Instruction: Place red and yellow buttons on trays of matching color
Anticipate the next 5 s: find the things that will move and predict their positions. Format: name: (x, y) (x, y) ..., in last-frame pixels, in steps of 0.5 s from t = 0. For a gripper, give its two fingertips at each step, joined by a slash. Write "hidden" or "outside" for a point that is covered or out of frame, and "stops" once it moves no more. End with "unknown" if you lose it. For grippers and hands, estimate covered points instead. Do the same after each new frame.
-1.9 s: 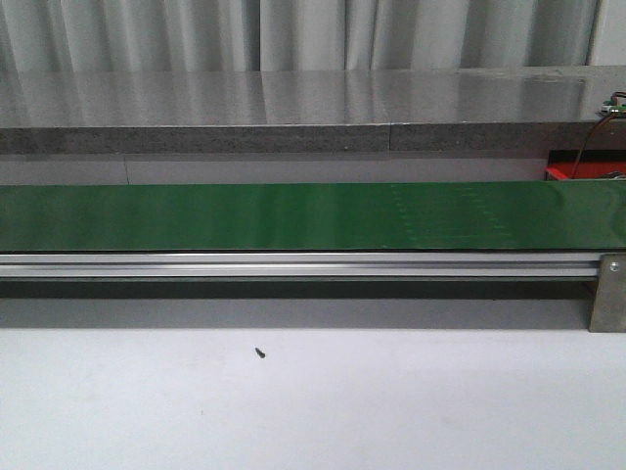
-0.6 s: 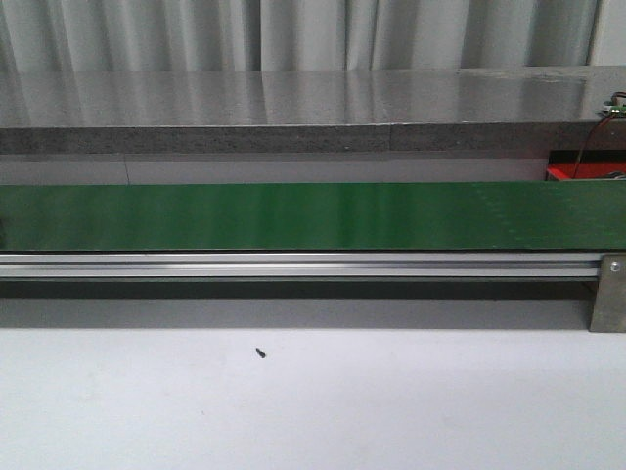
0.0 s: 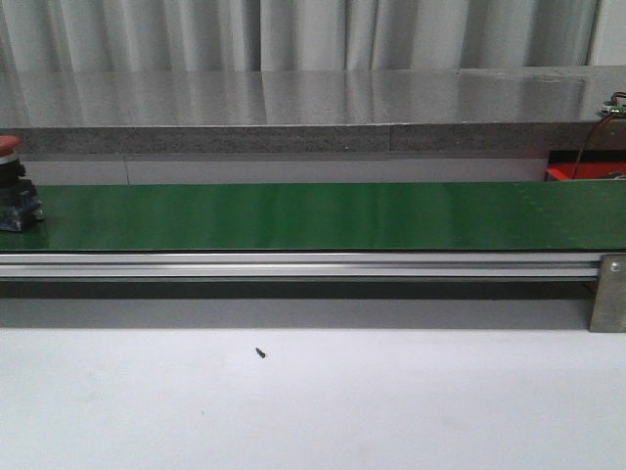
red push button: (13, 186) (45, 184) (77, 183) (114, 183) (151, 182) (192, 182) (232, 182) (270, 182) (307, 181) (345, 181) (384, 181)
red push button: hidden hidden hidden hidden hidden hidden hidden hidden hidden (11, 187) (36, 182)

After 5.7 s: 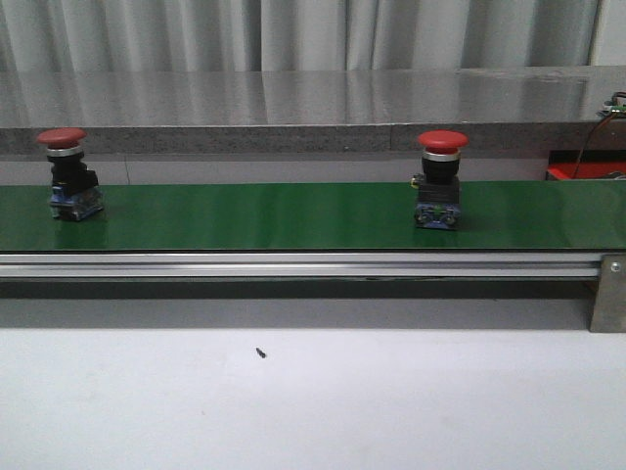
red push button: (439, 180) (479, 180) (520, 180) (562, 167) (614, 98) (620, 126) (618, 161) (615, 174) stops
red push button: (70, 175) (106, 174) (142, 174) (179, 173) (214, 173) (251, 172) (286, 172) (320, 172) (353, 172) (391, 171) (427, 171)
robot's right gripper: outside outside (533, 110)/(598, 115) (527, 168)/(560, 170) (610, 40)/outside (605, 115)/outside (601, 167)/outside (610, 97)/outside (513, 38)/(554, 41) (406, 74)/(448, 72) (427, 127)/(469, 124)

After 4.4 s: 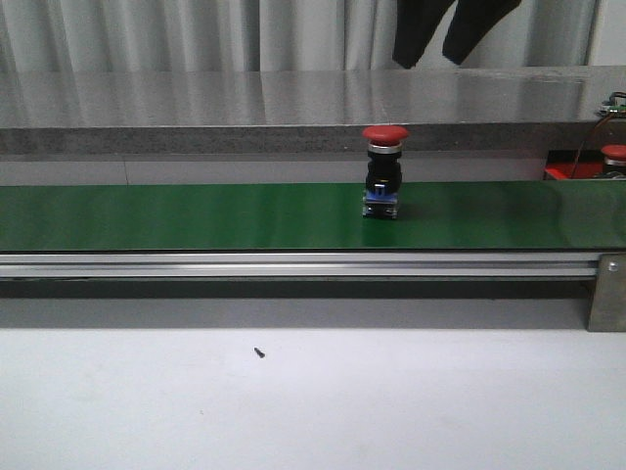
red push button: (383, 171) (420, 171) (456, 170) (500, 145) hidden hidden hidden hidden hidden hidden hidden
robot's right gripper: (412, 63)/(453, 62) (424, 116)/(467, 113) (442, 156)/(476, 150) (493, 130)/(523, 127) outside outside outside outside outside outside outside

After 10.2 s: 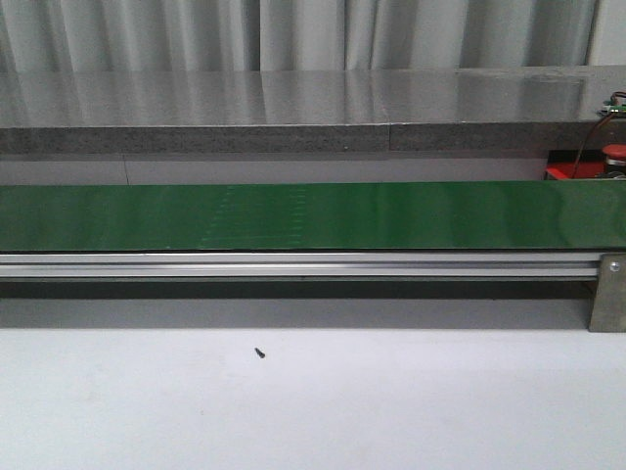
yellow push button: hidden hidden hidden hidden hidden hidden hidden hidden hidden (2, 183) (29, 180)

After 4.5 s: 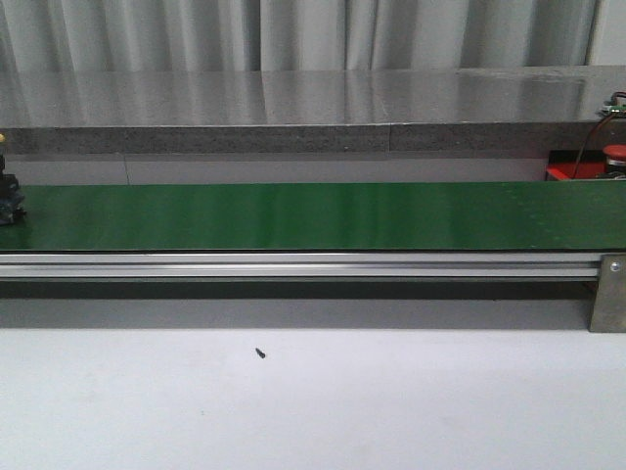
yellow push button: (2, 183) (29, 180) (57, 179) (91, 179) (126, 178) (164, 178) (204, 178) (242, 178) (279, 177) (314, 177) (352, 177)

